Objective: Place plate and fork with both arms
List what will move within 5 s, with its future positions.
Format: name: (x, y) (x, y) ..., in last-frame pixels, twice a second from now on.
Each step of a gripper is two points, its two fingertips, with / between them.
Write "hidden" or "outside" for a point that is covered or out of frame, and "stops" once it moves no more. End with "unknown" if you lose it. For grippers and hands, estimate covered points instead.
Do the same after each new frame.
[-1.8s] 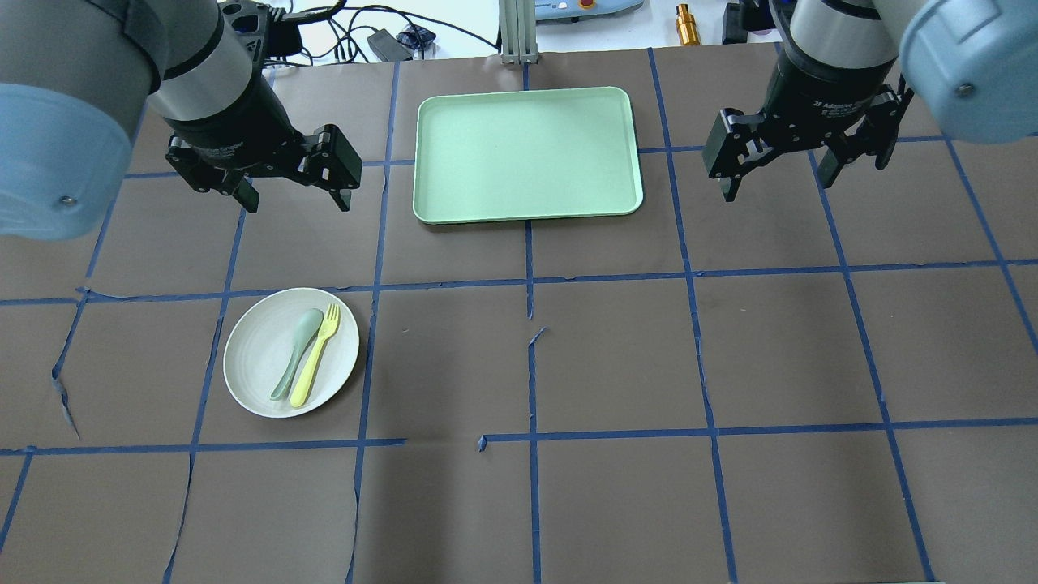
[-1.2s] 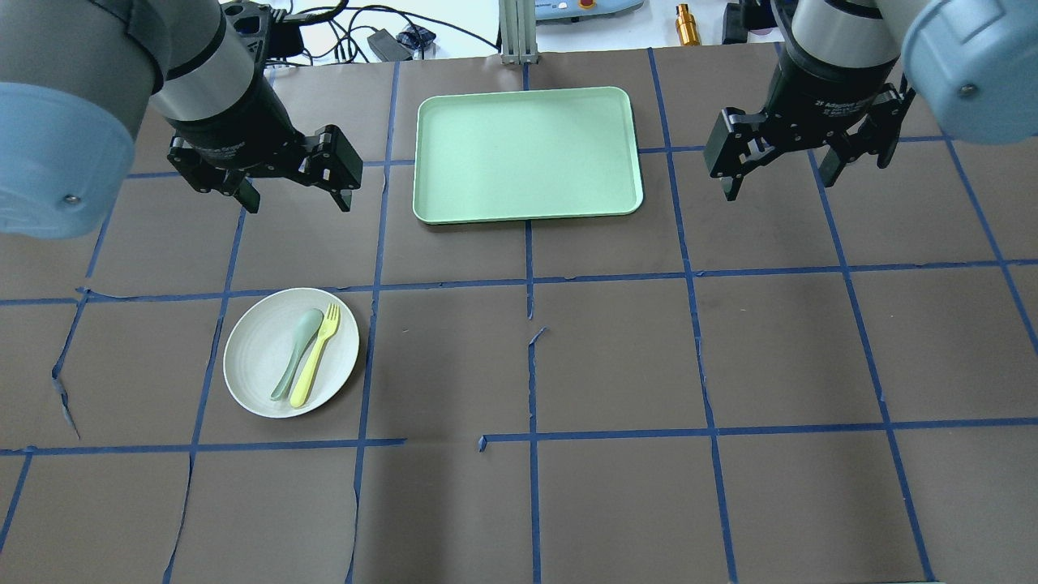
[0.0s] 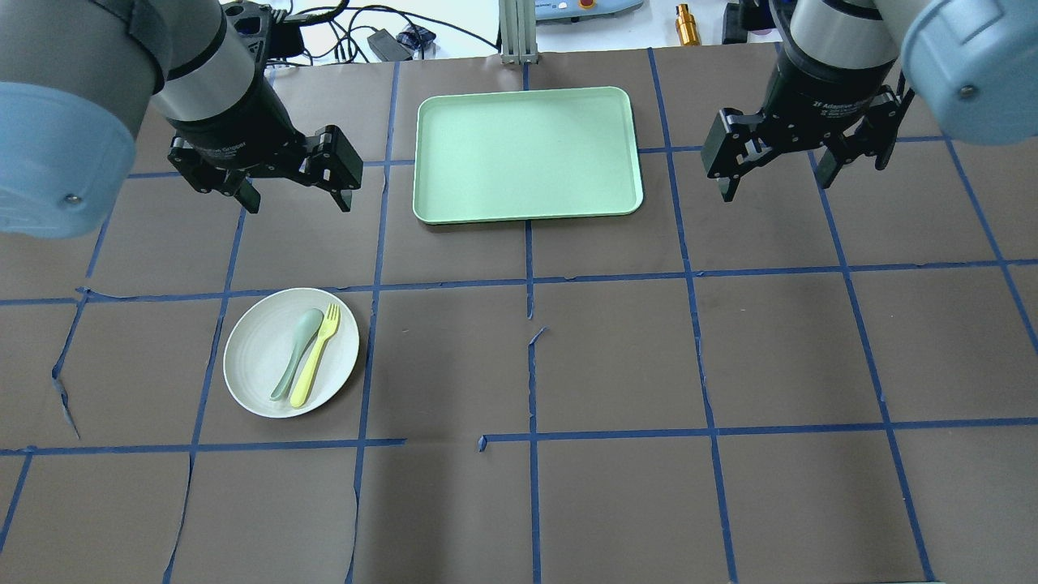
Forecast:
white round plate: (292, 352) (292, 352) (292, 352) (292, 352) (292, 349) (293, 346) (297, 339) (325, 285) (391, 218) (465, 163) (511, 142)
yellow plastic fork: (316, 355) (316, 355) (316, 355) (316, 355) (316, 351) (315, 346) (318, 337) (347, 285) (411, 219) (480, 164) (525, 143)
pale green spoon: (298, 350) (298, 350) (298, 350) (298, 350) (298, 349) (297, 347) (301, 341) (329, 289) (392, 225) (464, 171) (508, 150)
robot's left gripper: (261, 206)/(345, 204) (262, 211)/(344, 209) (238, 252)/(311, 252) (194, 294)/(257, 295) (197, 335)/(247, 332) (219, 349)/(244, 348) (236, 346)/(239, 345) (263, 291)/(265, 291) (320, 230)/(322, 229) (406, 171)/(408, 170) (455, 148)/(457, 148)

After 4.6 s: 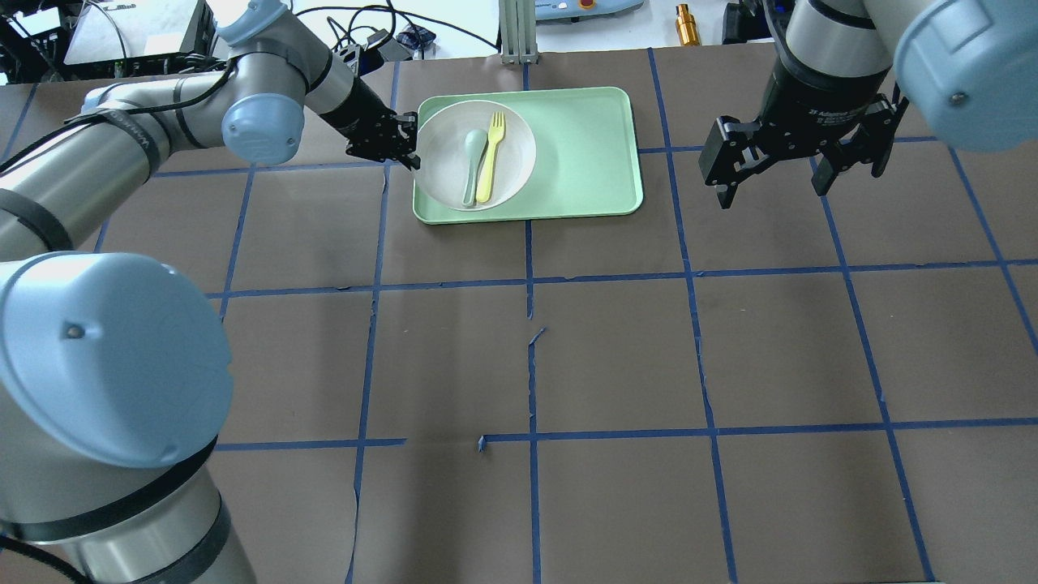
white round plate: (475, 156) (516, 140) (525, 143) stops
yellow plastic fork: (490, 157) (531, 141) (538, 145) stops
pale green spoon: (474, 164) (513, 148) (523, 149) stops
robot's left gripper: (415, 165)/(417, 164) (458, 148)/(460, 147) (463, 151)/(472, 148) (397, 150)/(445, 134) (310, 186)/(372, 178) (260, 210)/(336, 203) (248, 228)/(329, 220) (250, 231)/(330, 223) (246, 231)/(326, 225) (251, 241)/(330, 235) (252, 241)/(331, 235)
robot's right gripper: (728, 200)/(815, 189) (727, 201)/(815, 189) (727, 200)/(815, 189) (727, 201)/(815, 189) (727, 201)/(815, 190) (728, 202)/(816, 190) (720, 185)/(804, 173) (664, 164)/(733, 151) (560, 142)/(616, 133) (538, 140)/(587, 136) (536, 142)/(567, 140)

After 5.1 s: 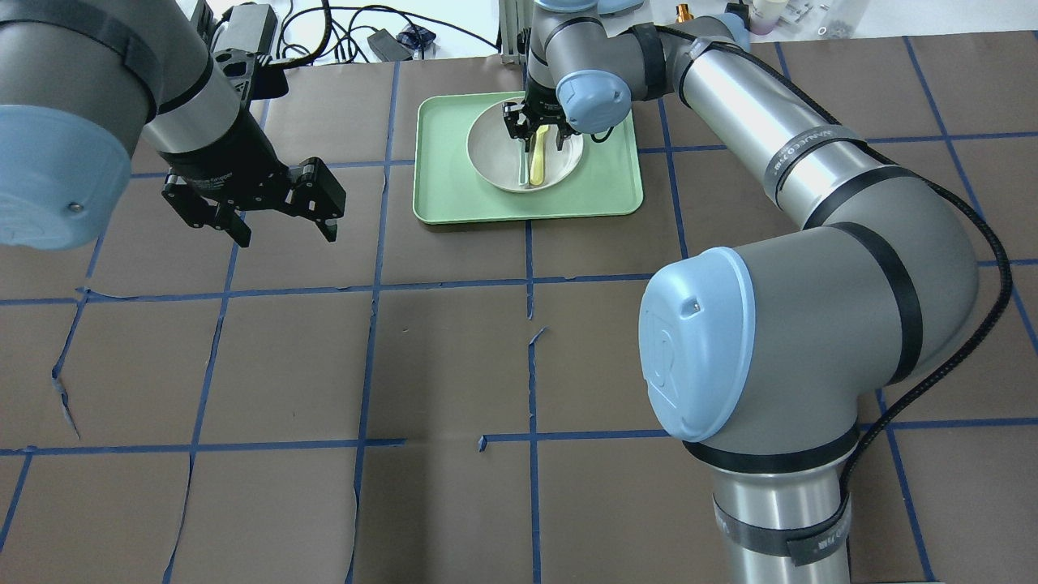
yellow plastic fork: (539, 146) (539, 146) (539, 146) (543, 145) (551, 138) (567, 134) (583, 147) stops
robot's left gripper: (252, 241)/(331, 235) (252, 240)/(331, 234) (252, 239)/(331, 233) (251, 238)/(330, 232) (250, 236)/(329, 230) (249, 235)/(328, 228) (249, 236)/(328, 229) (249, 235)/(328, 228) (246, 233)/(325, 227) (240, 232)/(320, 225) (235, 225)/(316, 220)
robot's right gripper: (532, 145)/(563, 143) (532, 148)/(558, 147) (534, 153)/(559, 152) (542, 156)/(551, 155) (544, 147)/(549, 147) (582, 138)/(587, 138) (601, 150)/(608, 150) (585, 150)/(632, 148) (650, 153)/(710, 145) (749, 200)/(824, 191) (776, 177)/(863, 166)

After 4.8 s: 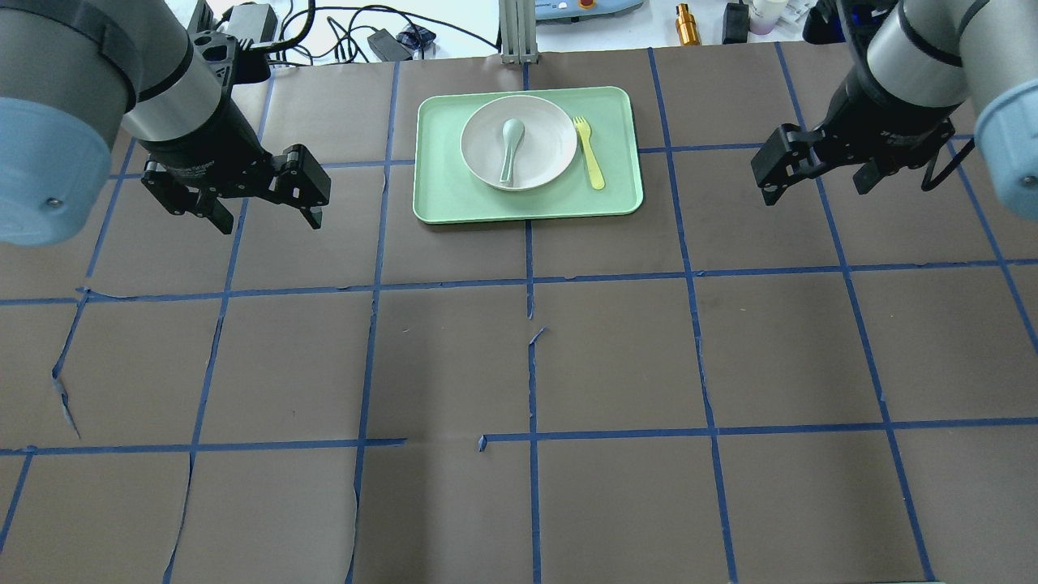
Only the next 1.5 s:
robot's left gripper: (235, 228)/(316, 222) (236, 219)/(318, 213) (243, 202)/(326, 197) (257, 205)/(340, 202)
robot's right gripper: (770, 197)/(854, 188) (771, 148)/(858, 138) (765, 155)/(851, 146) (728, 188)/(811, 170)

